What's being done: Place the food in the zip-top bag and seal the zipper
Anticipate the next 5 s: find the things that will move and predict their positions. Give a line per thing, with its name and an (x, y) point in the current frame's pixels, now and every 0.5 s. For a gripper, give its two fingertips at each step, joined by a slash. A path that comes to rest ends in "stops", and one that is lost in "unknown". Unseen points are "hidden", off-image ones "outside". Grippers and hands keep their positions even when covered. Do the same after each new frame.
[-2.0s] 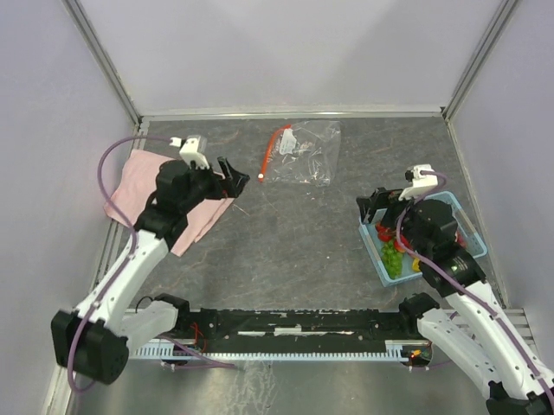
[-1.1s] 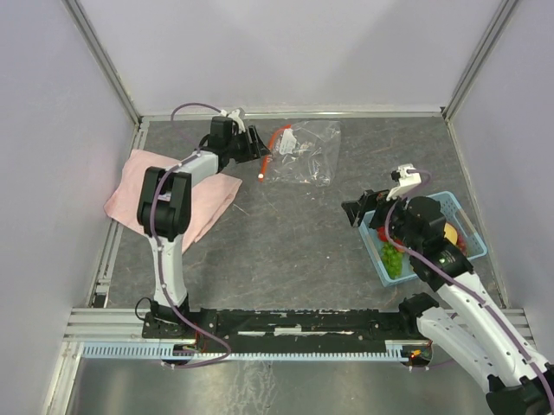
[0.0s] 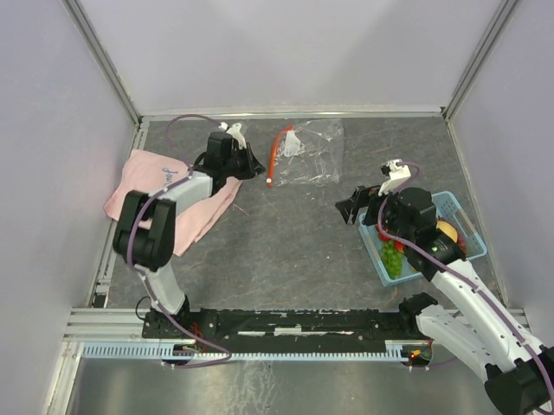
clear zip-top bag with orange zipper: (307, 154) (307, 154) (307, 154) (304, 162) (281, 159) (277, 172) (274, 175) (275, 189) (283, 212) (296, 227) (300, 235)
robot's left gripper: (265, 170)/(265, 170) (265, 160)/(275, 158) (276, 157)/(283, 154) (280, 167)/(280, 167) (265, 160)/(265, 160) (260, 179)/(260, 179) (261, 186)/(261, 186) (254, 185)/(254, 185) (255, 205)/(255, 205) (266, 215)/(266, 215) (269, 222)/(269, 222)
robot's right gripper: (337, 203)/(362, 197) (334, 205)/(358, 199) (333, 206)/(357, 200) (330, 205)/(354, 200) (321, 209)/(344, 202) (308, 196)/(331, 188) (299, 186)/(323, 179) (303, 179)/(328, 169) (313, 176)/(334, 160) (289, 201)/(300, 177) (288, 210)/(293, 195)

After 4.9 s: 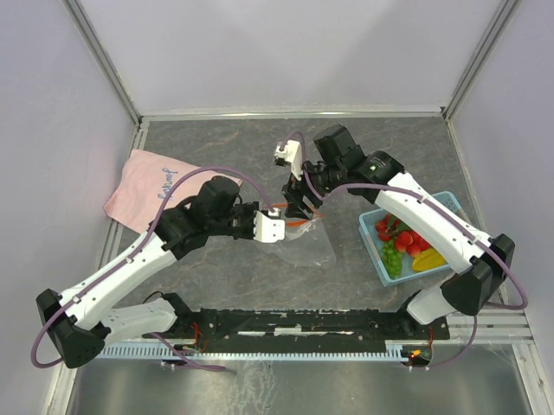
clear zip-top bag with orange zipper: (300, 237) (300, 229) (290, 208) (282, 201) (277, 196) (271, 193) (269, 194) (267, 200) (264, 207) (260, 213) (261, 211)
robot's left gripper: (268, 220)/(268, 220) (269, 218)/(269, 223) (257, 192)/(266, 206) (246, 185)/(262, 184) (258, 192)/(272, 186) (265, 190)/(265, 190) (265, 185)/(265, 185) (256, 193)/(256, 193) (246, 191)/(246, 191) (260, 199)/(260, 199) (261, 199)/(261, 199)
robot's right gripper: (286, 214)/(293, 193) (292, 198)/(292, 198) (299, 183)/(299, 183) (298, 182)/(298, 182) (291, 183)/(291, 183) (286, 186)/(287, 186) (274, 184)/(288, 177) (292, 179)/(295, 178) (300, 192)/(303, 191) (290, 200)/(303, 196) (302, 199)/(302, 199)

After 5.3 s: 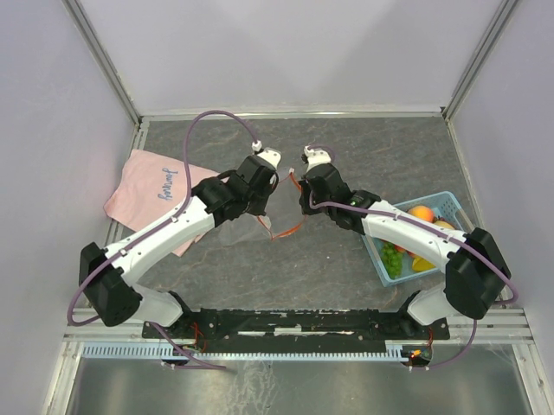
clear zip-top bag with orange zipper: (262, 210) (261, 212) (260, 211) (253, 210) (252, 211) (251, 211) (251, 211) (251, 211) (252, 209) (256, 207) (261, 206)
yellow pear: (442, 233) (442, 233) (442, 233) (442, 233) hidden (442, 234) (441, 234) (433, 230) (427, 222) (400, 202) (344, 188)
orange peach: (420, 218) (420, 218) (420, 218) (420, 218) hidden (420, 218) (418, 216) (406, 213) (404, 213) (405, 214) hidden
robot's right gripper: (302, 200)/(302, 200) (307, 201)/(307, 201) (302, 202)/(310, 199) (320, 208)/(339, 200) (387, 202)/(416, 206) (434, 219)/(460, 239) (434, 221)/(455, 243) (425, 218)/(444, 238) (421, 211)/(440, 229) (397, 192)/(421, 204) (339, 181)/(361, 182)

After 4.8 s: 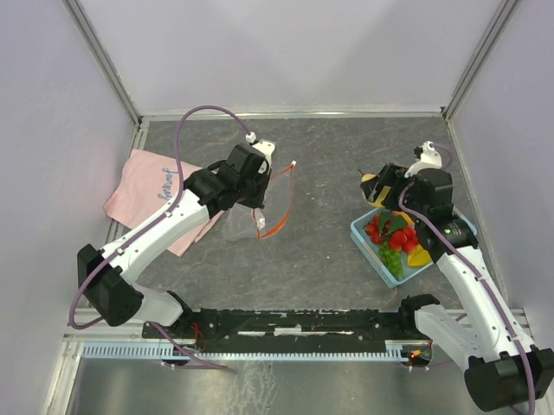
yellow pear: (376, 189) (317, 187) (286, 184) (285, 191) (285, 197) (258, 222) stops
robot's left gripper: (262, 198)/(262, 198) (265, 197)/(265, 197) (266, 196)/(266, 196) (268, 193)/(268, 193) (275, 194)/(275, 194) (273, 197)/(273, 197) (272, 198)/(272, 198) (267, 196)/(267, 196) (264, 196)/(264, 196) stops
robot's right gripper: (364, 184)/(387, 190) (302, 191)/(322, 184) (273, 187)/(290, 177) (275, 193)/(293, 188) (271, 199)/(290, 194) (273, 205)/(294, 195) (297, 192)/(323, 182) (343, 191)/(372, 187) (392, 196)/(422, 204) (405, 206)/(430, 221) (398, 213)/(421, 229)

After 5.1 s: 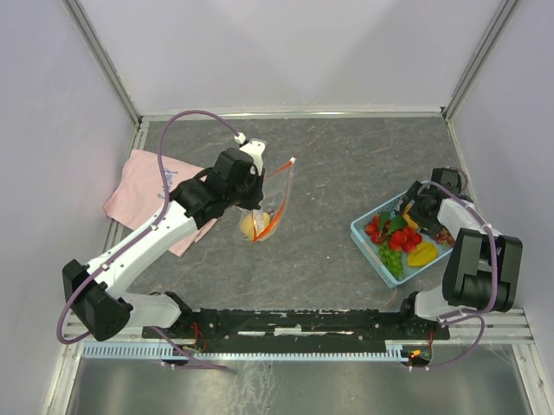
orange peach: (413, 215) (415, 210) (415, 198) (365, 178) (310, 174) (281, 172) (284, 185) (283, 197) (277, 211) (275, 216) (276, 216)
robot's right gripper: (398, 214)/(420, 229) (402, 209)/(423, 223) (401, 196)/(424, 208) (353, 183)/(375, 184) (295, 187)/(313, 177) (268, 186)/(284, 176) (276, 197)/(295, 188) (275, 199)/(297, 190) (275, 194)/(298, 185) (294, 197)/(319, 187) (300, 199)/(302, 198)

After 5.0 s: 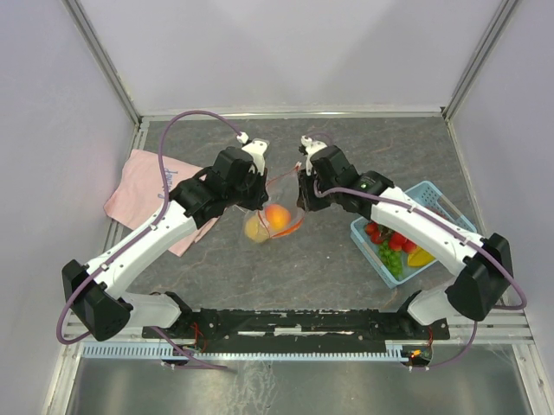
clear zip-top bag with orange zipper: (272, 208) (266, 211) (266, 212) (263, 200) (259, 201) stops
orange peach: (276, 217) (271, 211) (274, 210) (272, 198) (266, 200) (269, 205) stops
robot's left gripper: (267, 197)/(267, 197) (261, 203)/(261, 203) (263, 199)/(263, 199) (256, 184)/(256, 184) (253, 188)/(253, 188) (252, 193)/(252, 193) stops
robot's right gripper: (299, 202)/(304, 201) (296, 175)/(300, 174) (289, 202)/(303, 197) (303, 190)/(324, 184) (357, 215)/(382, 213) (387, 231)/(417, 239) (403, 238)/(428, 253) (402, 235)/(424, 251) (392, 225)/(412, 238) (378, 232)/(394, 243) (394, 235)/(394, 235)

